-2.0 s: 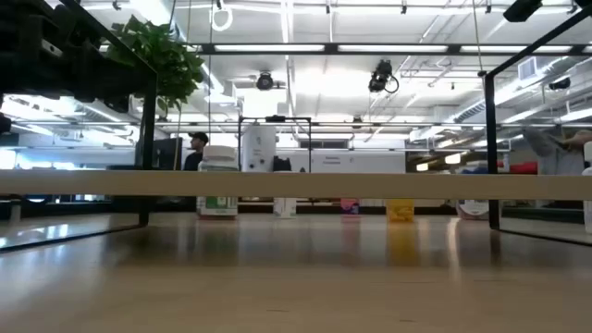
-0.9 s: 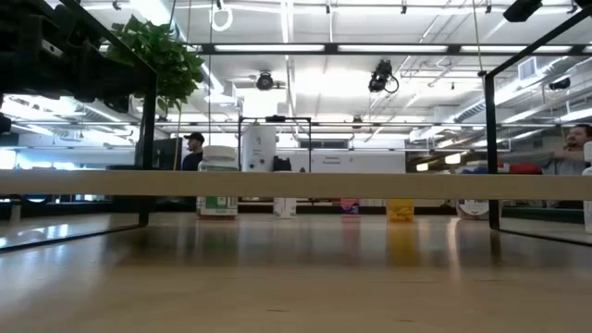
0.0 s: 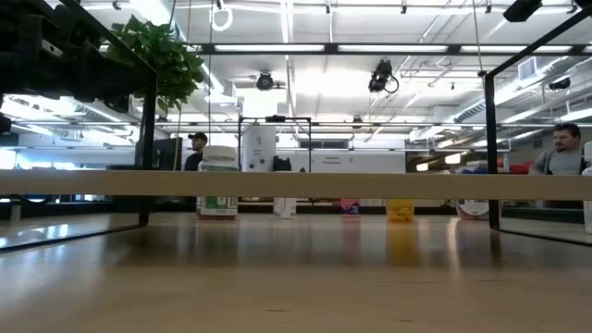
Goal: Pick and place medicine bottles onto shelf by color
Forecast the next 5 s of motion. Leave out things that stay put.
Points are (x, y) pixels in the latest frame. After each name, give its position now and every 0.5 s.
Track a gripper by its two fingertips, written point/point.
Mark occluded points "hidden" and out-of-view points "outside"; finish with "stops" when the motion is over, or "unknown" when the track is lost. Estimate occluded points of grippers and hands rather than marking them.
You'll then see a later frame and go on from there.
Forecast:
robot's left gripper: (156, 78)/(153, 76) (154, 49)/(152, 45) outside outside outside outside outside outside outside outside outside
robot's right gripper: outside outside outside outside outside (360, 71)/(361, 72) (369, 94)/(369, 94) (361, 92)/(361, 92) (365, 127)/(381, 132) (376, 177)/(401, 181) (388, 177)/(411, 179)

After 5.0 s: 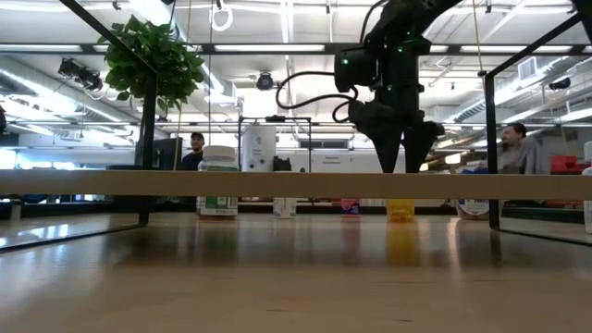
orange pill bottle: (401, 201) (401, 201) (401, 201) (401, 201) (399, 201) (399, 201) (400, 183) (417, 137) (455, 106) (489, 100) (522, 93)
robot's left gripper: outside outside outside outside outside outside outside outside (220, 0)/outside stops
robot's right gripper: (388, 177)/(411, 179) (382, 177)/(405, 179) (383, 177)/(405, 179) (393, 189)/(417, 190) (385, 188)/(409, 191) (387, 189)/(406, 190) (400, 178)/(417, 183) (393, 108)/(402, 122) (479, 50)/(476, 81) outside/(535, 42) (569, 55)/(539, 90)

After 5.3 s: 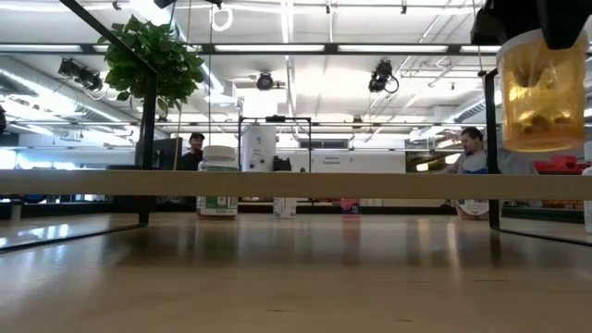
orange pill bottle: (542, 90) (550, 101) (558, 112) (566, 123) stops
pink medicine bottle: (350, 198) (350, 198) (350, 198) (350, 198) (350, 198) (350, 198) (350, 198) (341, 201) (329, 204) (318, 207) (319, 208)
robot's left gripper: (220, 0)/outside (220, 0)/outside (216, 5)/outside (216, 5)/outside (216, 5)/outside (216, 6)/outside (216, 5)/outside (214, 7)/outside stops
robot's right gripper: (553, 53)/(525, 89) (562, 72)/(532, 104) (579, 79)/(543, 111) (588, 71)/(545, 114) outside/(490, 41) (346, 68)/(363, 86) (339, 122)/(363, 129) (344, 168)/(368, 171) (335, 181)/(359, 184) (327, 179)/(351, 186) (291, 166)/(313, 178)

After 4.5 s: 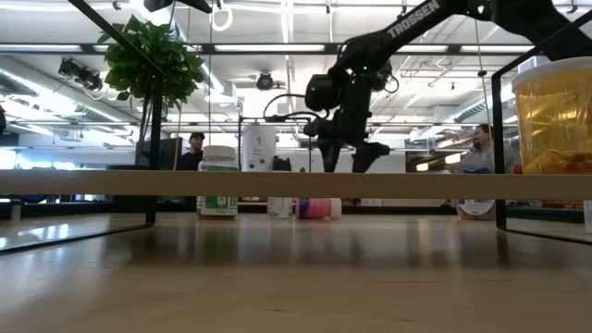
pink medicine bottle: (318, 207) (319, 208) (320, 208) (314, 208) (303, 208) (299, 208) (301, 176) (298, 97) (295, 17) (294, 2) (294, 0)
robot's left gripper: (211, 10)/outside (211, 10)/outside (210, 10)/outside (210, 1)/outside outside outside outside outside outside outside outside
robot's right gripper: (327, 179)/(351, 186) (291, 166)/(313, 178) (319, 183)/(333, 187) (317, 199)/(329, 201) (311, 201)/(316, 202) (308, 212)/(311, 212) (321, 180)/(323, 181) (316, 79)/(320, 89) outside/(304, 15) outside/(306, 15) outside/(298, 2)

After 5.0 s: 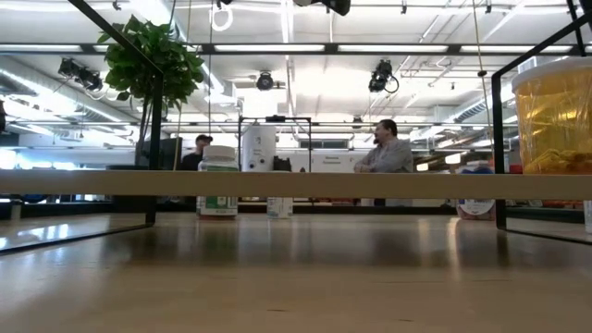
robot's right gripper: outside/(298, 2) outside/(300, 4) outside/(300, 4) outside/(304, 7) outside outside outside outside outside outside (360, 8)/(364, 27)

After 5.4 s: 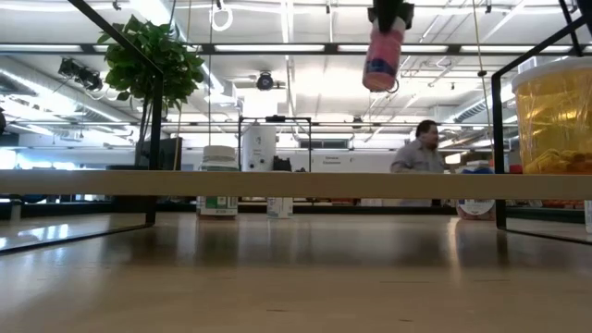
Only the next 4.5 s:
pink medicine bottle: (384, 51) (467, 105) (476, 128) (481, 142) stops
robot's left gripper: outside outside outside outside outside outside (212, 67)/(218, 52) (209, 132)/(223, 125) (223, 155)/(239, 149) (218, 154)/(231, 150)
robot's right gripper: (384, 35)/(386, 52) (489, 81)/(473, 94) (479, 124)/(467, 131) (479, 133)/(469, 138) (481, 108)/(469, 120) (419, 63)/(429, 79) (381, 80)/(397, 93) stops

